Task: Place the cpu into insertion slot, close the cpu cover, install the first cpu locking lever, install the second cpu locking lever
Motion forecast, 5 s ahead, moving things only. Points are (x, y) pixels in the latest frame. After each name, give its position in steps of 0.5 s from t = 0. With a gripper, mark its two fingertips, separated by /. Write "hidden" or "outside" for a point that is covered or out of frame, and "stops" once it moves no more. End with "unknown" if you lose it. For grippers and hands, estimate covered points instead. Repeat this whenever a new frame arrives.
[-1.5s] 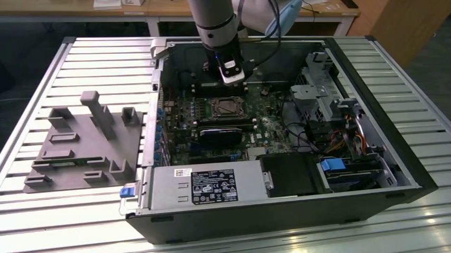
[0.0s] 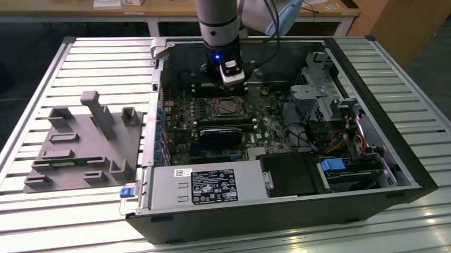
gripper: (229, 98)/(229, 98) (227, 100)/(227, 100) (227, 103)/(227, 103) (227, 105)/(227, 105) (227, 107)/(227, 107) (228, 107)/(227, 107) (230, 107)/(230, 107) (231, 107)/(231, 107) (231, 106)/(231, 106) (231, 103)/(231, 103) (232, 102)/(232, 102)

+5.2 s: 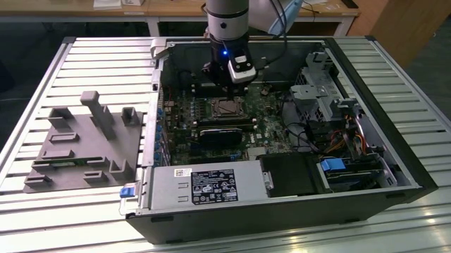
gripper: (232, 102)/(232, 102) (232, 103)/(232, 102) (232, 103)/(232, 103) (232, 103)/(232, 103) (232, 103)/(232, 103) (232, 103)/(232, 103) (232, 104)/(232, 104) (233, 106)/(233, 106) (233, 108)/(233, 108) (233, 110)/(233, 110) (233, 112)/(233, 112)

